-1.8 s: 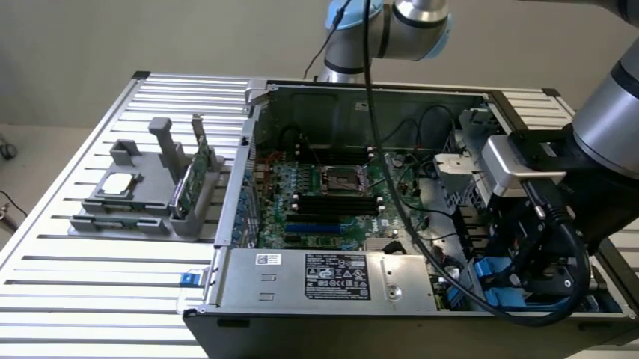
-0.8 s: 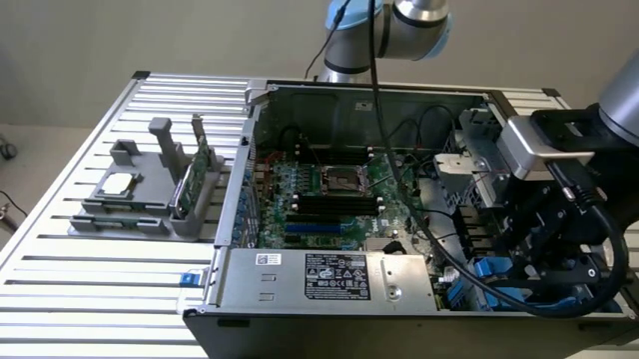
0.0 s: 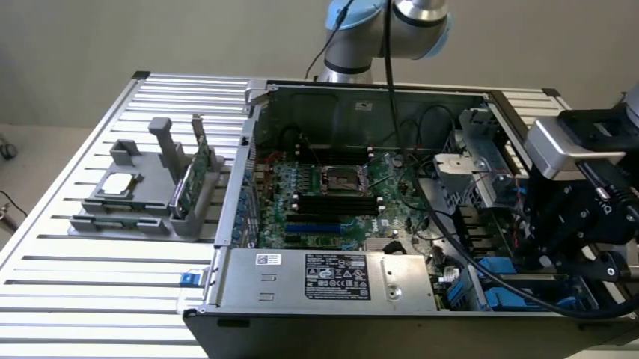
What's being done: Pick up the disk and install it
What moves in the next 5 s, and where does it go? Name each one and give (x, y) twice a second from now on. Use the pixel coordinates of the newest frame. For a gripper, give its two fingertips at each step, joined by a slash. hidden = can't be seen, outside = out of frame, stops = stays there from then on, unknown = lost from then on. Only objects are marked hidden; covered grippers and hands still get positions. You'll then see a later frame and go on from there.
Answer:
black two-finger gripper: (514, 262)/(518, 270) (513, 263)/(517, 271) (512, 264)/(516, 272) (511, 265)/(515, 273) (510, 265)/(514, 273) (518, 256)/(522, 264) (526, 248)/(530, 256) (531, 243)/(535, 251) stops

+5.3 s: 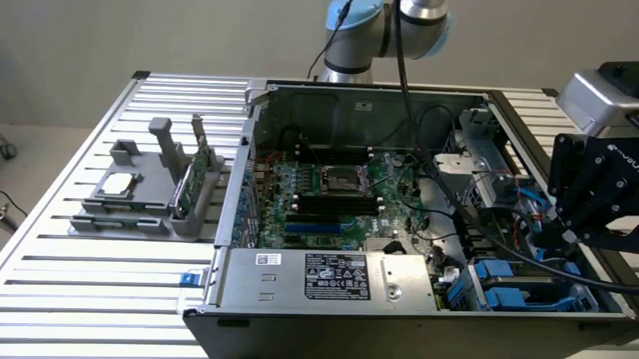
black two-finger gripper: (534, 237)/(539, 245) (538, 232)/(544, 243) (541, 226)/(548, 241) (545, 221)/(553, 239) (549, 216)/(557, 237) (550, 213)/(558, 236) (550, 213)/(558, 236) stops

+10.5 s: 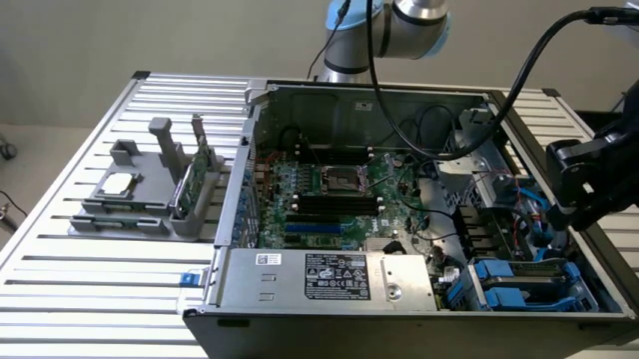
black two-finger gripper: (548, 215)/(569, 225) (548, 214)/(570, 226) (547, 214)/(570, 227) (546, 214)/(569, 227) (545, 214)/(569, 227) (550, 214)/(573, 227) (552, 216)/(574, 228) (552, 219)/(573, 231) (550, 223)/(570, 235) (550, 225)/(569, 238) (549, 227)/(568, 241)

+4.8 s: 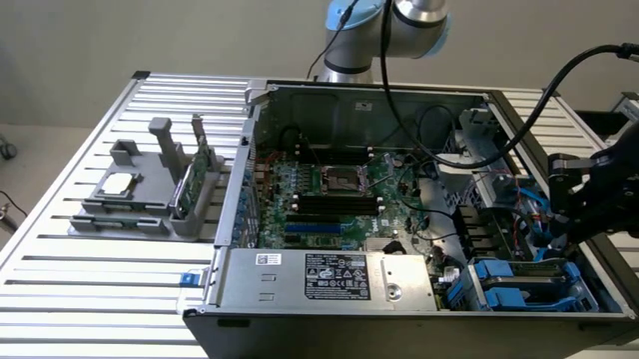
black two-finger gripper: (549, 226)/(568, 240) (549, 228)/(568, 243) (549, 229)/(568, 245) (550, 230)/(567, 247) (551, 232)/(566, 250) (551, 235)/(566, 252) (551, 238)/(566, 254) (551, 241)/(566, 257) (550, 244)/(565, 259) stops

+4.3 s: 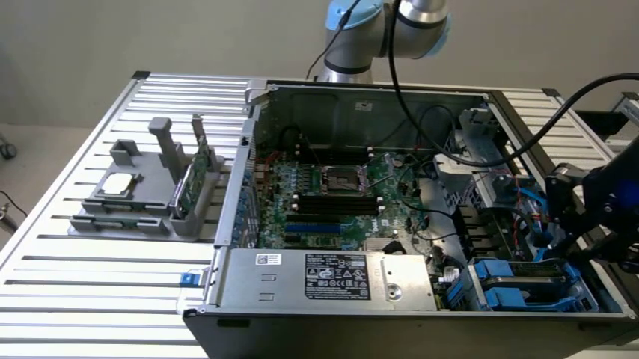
black two-finger gripper: (549, 246)/(564, 260) (548, 247)/(563, 260) (548, 247)/(562, 260) (547, 248)/(560, 260) (546, 248)/(559, 260) (545, 247)/(556, 258) (544, 246)/(553, 256) (543, 244)/(550, 254) (543, 246)/(550, 256) stops

